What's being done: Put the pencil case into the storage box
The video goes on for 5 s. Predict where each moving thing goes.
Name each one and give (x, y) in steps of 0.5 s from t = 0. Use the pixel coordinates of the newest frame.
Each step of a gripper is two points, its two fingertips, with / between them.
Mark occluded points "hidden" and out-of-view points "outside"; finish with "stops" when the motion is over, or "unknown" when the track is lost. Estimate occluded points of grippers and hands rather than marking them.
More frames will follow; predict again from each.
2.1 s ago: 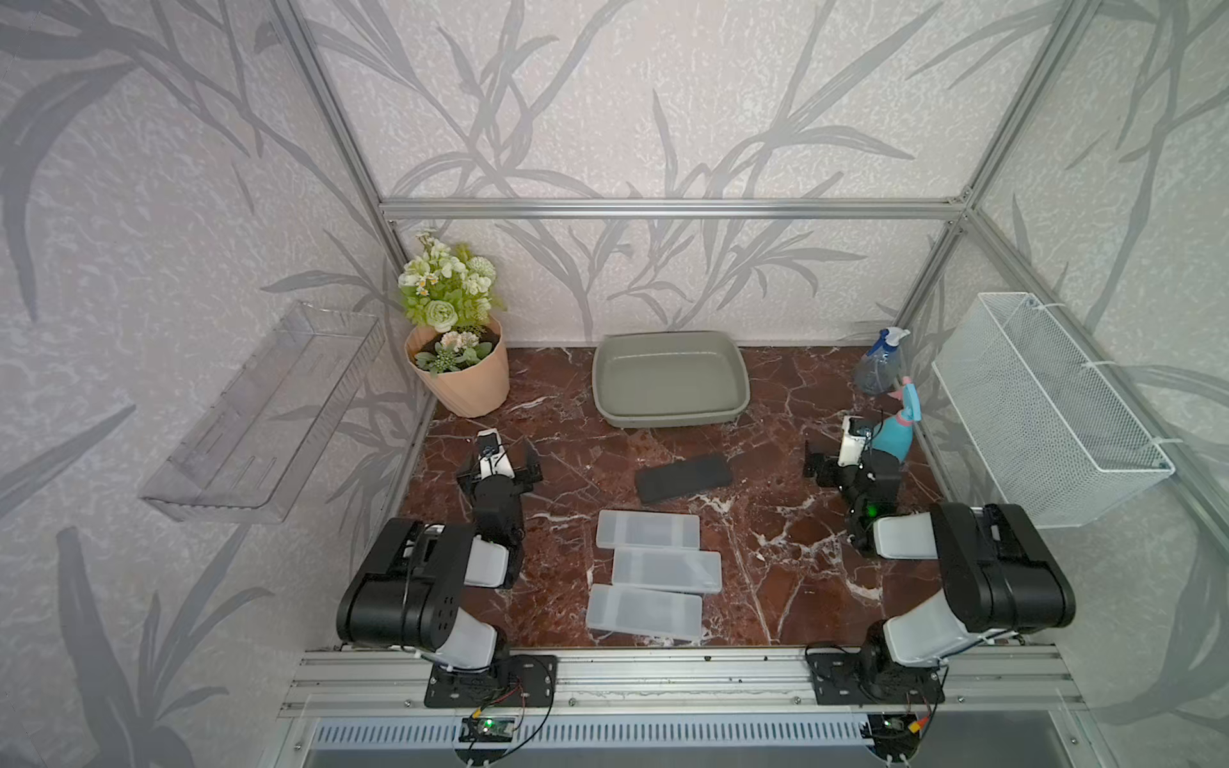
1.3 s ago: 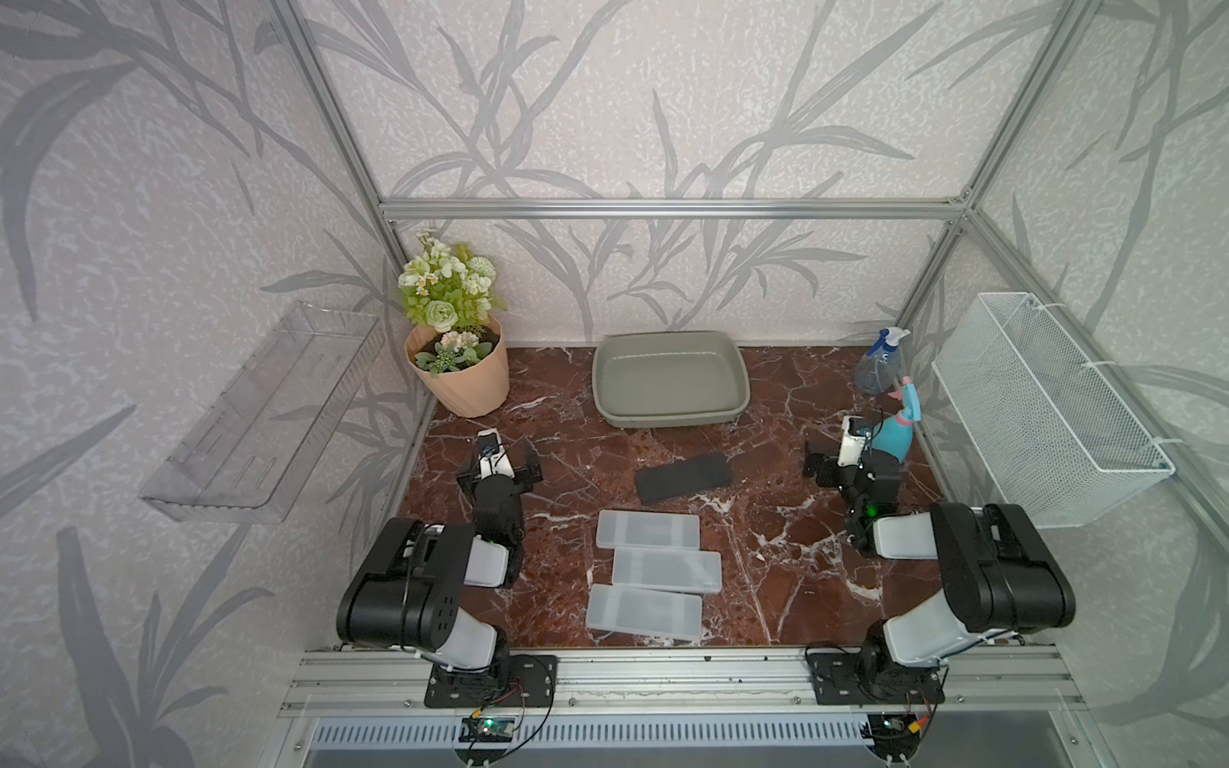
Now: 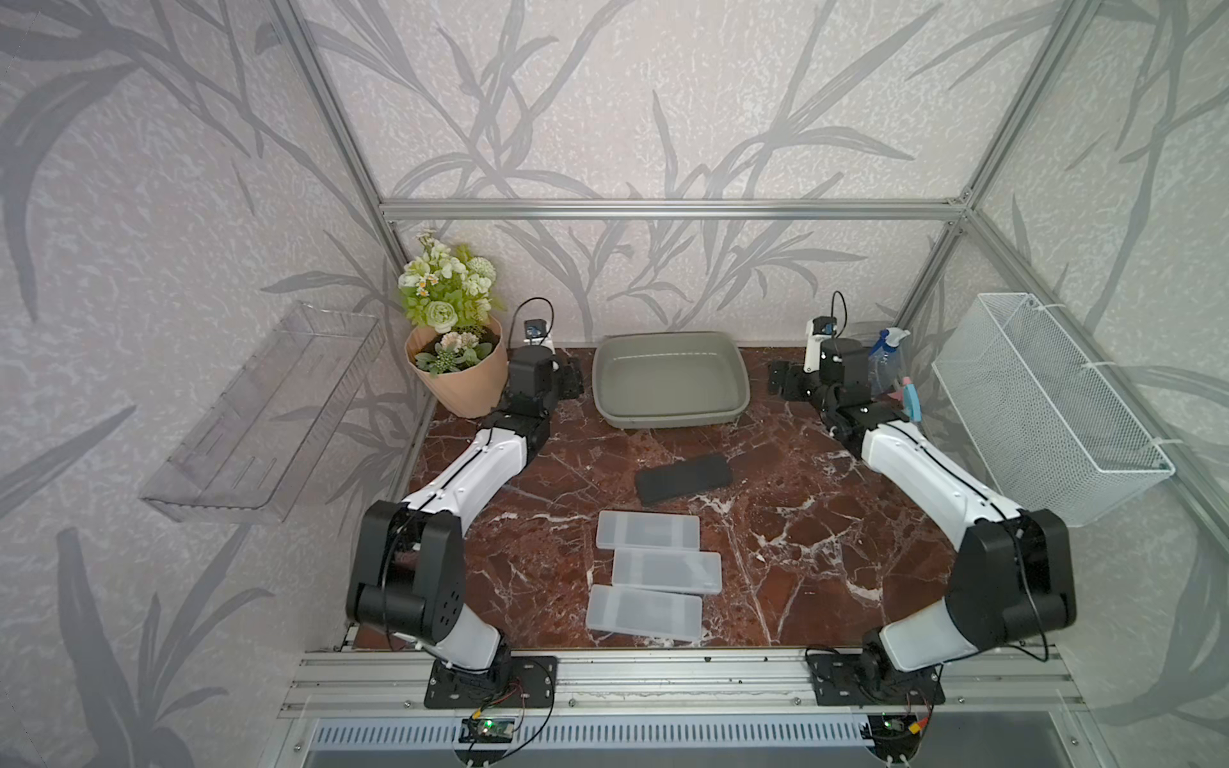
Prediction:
grey-green storage box: (670, 378) (670, 378) (670, 378) (670, 390) (656, 428) (654, 438) (657, 425) (651, 417) stops
black pencil case: (684, 476) (684, 476) (684, 476) (684, 479) (686, 500) stops
robot's left gripper: (545, 362)/(577, 359) (589, 368)/(618, 363) (584, 386)/(607, 380) (600, 394)/(603, 393) (580, 434)/(583, 434) (575, 454)/(578, 453) (575, 429)/(578, 428) (564, 425)/(581, 422) (555, 388)/(582, 383) (520, 417)/(548, 408) (516, 434)/(545, 425)
robot's right gripper: (768, 364)/(815, 367) (736, 390)/(776, 401) (747, 414)/(788, 426) (753, 417)/(794, 430) (755, 417)/(797, 430) (759, 423)/(801, 436) (744, 451)/(786, 444) (728, 490)/(762, 465) (717, 477)/(726, 458) (713, 521)/(718, 492) (716, 523)/(722, 487)

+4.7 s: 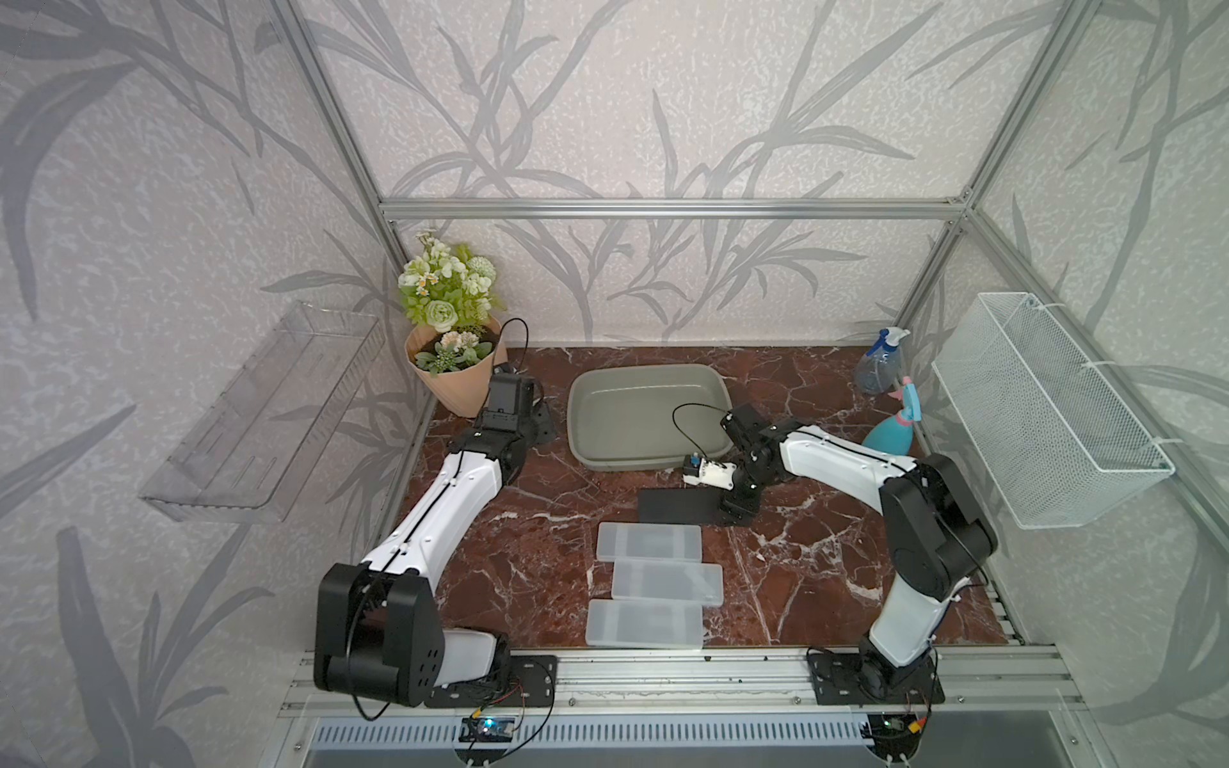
black pencil case: (686, 505) (686, 505) (682, 495) (677, 477) (663, 396) (686, 384) (698, 411) stops
robot's left gripper: (518, 425)/(547, 416) (516, 436)/(544, 427) (516, 436)/(544, 427) (517, 439)/(546, 430) (524, 431)/(552, 422) (519, 436)/(547, 427) (518, 437)/(547, 428) (518, 437)/(547, 428) (518, 437)/(547, 428) (561, 453)/(590, 453) (597, 549)/(622, 552)
robot's right gripper: (718, 526)/(724, 494) (714, 528)/(719, 487) (712, 517)/(717, 483) (708, 520)/(713, 480) (670, 422)/(697, 399) (675, 399)/(708, 393) (688, 430)/(720, 424) (686, 429)/(717, 423) (680, 427)/(720, 417) (714, 375)/(764, 368) (764, 460)/(807, 456)

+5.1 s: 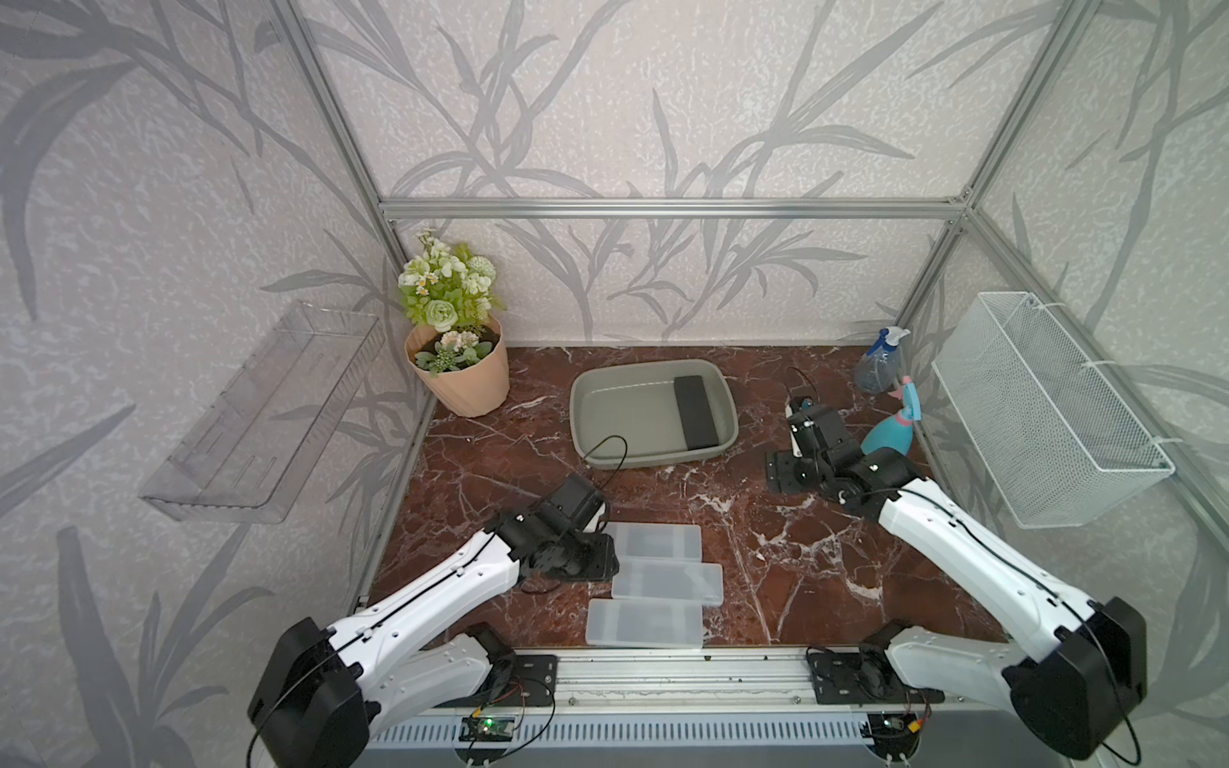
translucent pencil case: (668, 582) (668, 582) (668, 582) (668, 582) (668, 582) (668, 582) (668, 582) (668, 582) (667, 576) (659, 550) (657, 543)
translucent pencil case: (649, 541) (649, 541) (649, 541) (649, 541) (649, 541) (649, 541) (649, 541) (649, 541) (649, 537) (641, 517) (639, 513)
robot's left gripper: (597, 571)/(617, 571) (598, 598)/(614, 593) (646, 607)/(671, 621) (699, 588)/(722, 605) (666, 601)/(694, 626) (642, 609)/(676, 645) (645, 603)/(677, 644) (645, 610)/(677, 653) (648, 601)/(677, 645) (649, 561)/(679, 600) (636, 586)/(668, 622)
robot's right gripper: (767, 466)/(811, 463) (778, 485)/(824, 483) (782, 498)/(829, 497) (797, 496)/(848, 495) stops

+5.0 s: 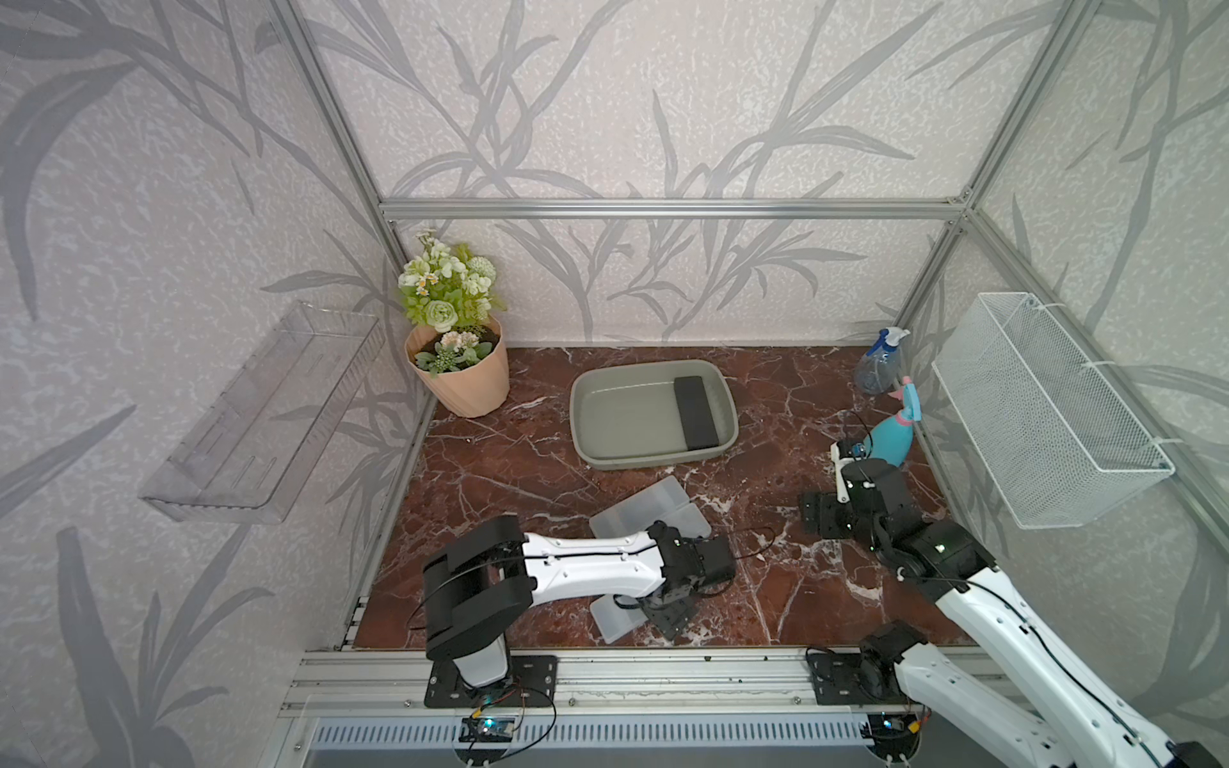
translucent pencil case: (643, 599) (641, 601) (652, 611) (680, 610) (703, 574) (652, 453) (628, 412) (608, 413) (607, 421) stops
robot's left gripper: (636, 586)/(668, 622) (612, 585)/(649, 619) (638, 611)/(671, 645) (651, 589)/(687, 621) (691, 545)/(721, 567) (635, 388)/(667, 393) (618, 402)/(646, 406) (589, 400)/(617, 400) (592, 412)/(621, 413) (584, 412)/(619, 413) (608, 393)/(646, 399)
robot's right gripper: (799, 499)/(851, 498) (798, 500)/(850, 499) (798, 500)/(850, 499) (797, 500)/(849, 499) (797, 501)/(848, 499) (790, 502)/(840, 501) (768, 495)/(815, 494) stops

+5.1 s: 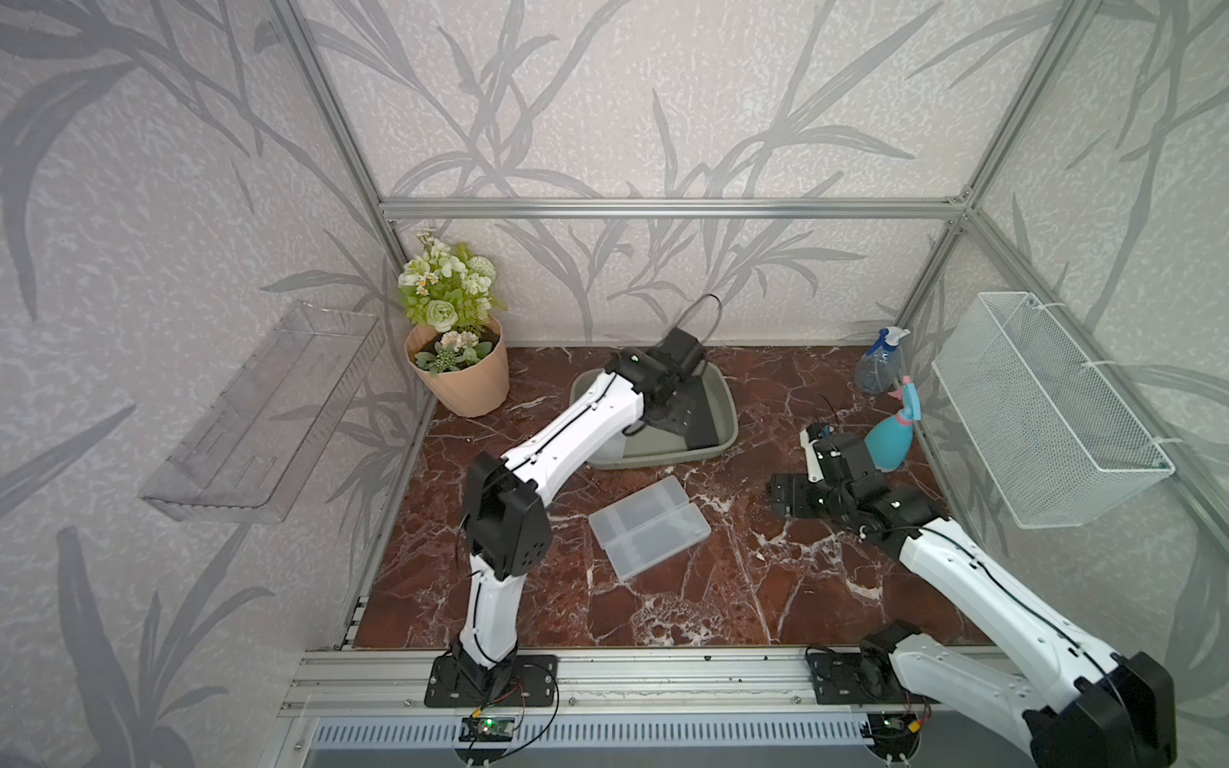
translucent pencil case: (657, 543) (657, 543) (657, 543) (657, 543) (658, 542) (666, 558) (666, 556) (688, 522) (699, 410) (663, 400) (659, 412)
robot's left gripper: (637, 409)/(677, 422) (637, 516)/(676, 544) (629, 541)/(670, 570) (625, 535)/(664, 566) (626, 534)/(663, 565) (654, 534)/(690, 568) (650, 539)/(681, 568) (660, 529)/(688, 553) (672, 387)/(707, 396) (651, 391)/(682, 393) (644, 405)/(673, 407)
robot's right gripper: (768, 488)/(817, 489) (787, 491)/(838, 497) (791, 498)/(841, 504) stops

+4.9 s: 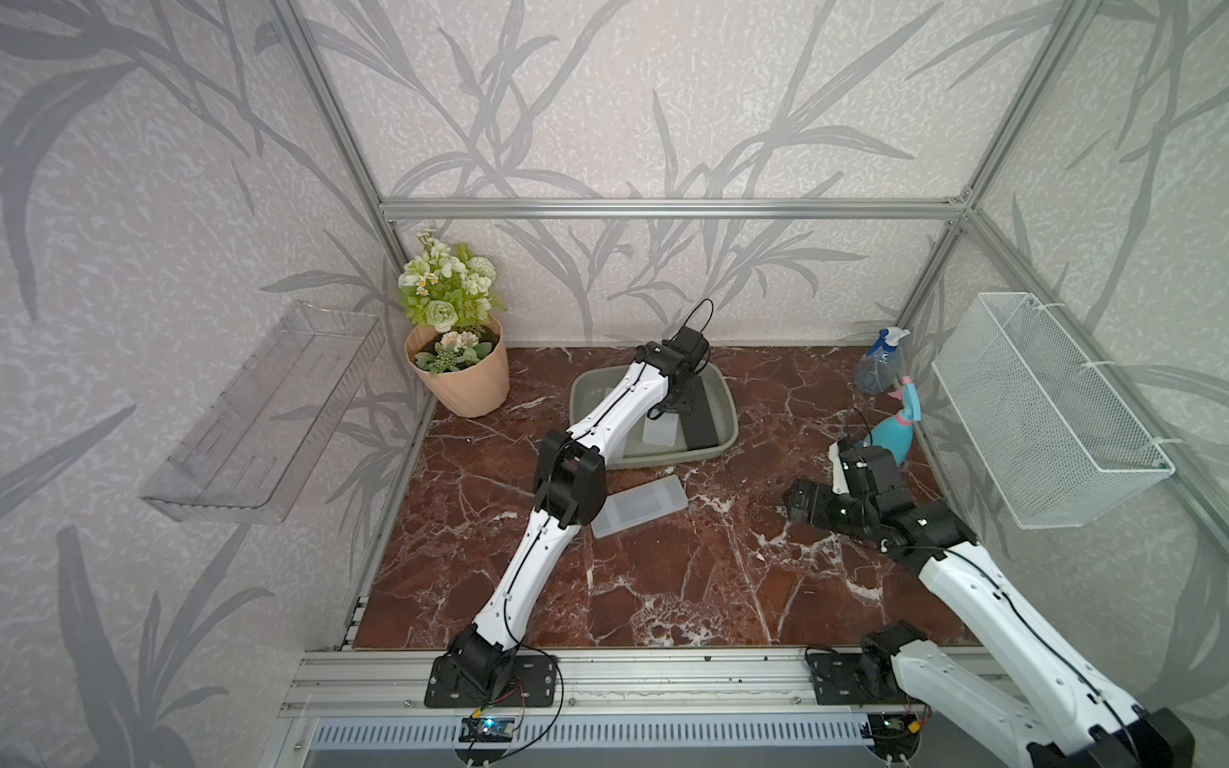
translucent pencil case: (613, 424) (613, 424) (613, 424) (613, 424) (613, 424) (610, 424) (598, 422) (590, 420) stops
translucent pencil case: (663, 411) (646, 419) (643, 420) (643, 420) (643, 420) (641, 420) (630, 419) (622, 418) stops
robot's left gripper: (648, 403)/(677, 405) (630, 417)/(659, 420) (627, 415)/(659, 419) (645, 410)/(672, 414) (678, 412)/(681, 412) (665, 416)/(668, 416) (644, 416)/(647, 416) (641, 399)/(666, 400) (638, 429)/(671, 447) (609, 452)/(647, 479) (624, 469)/(657, 503)

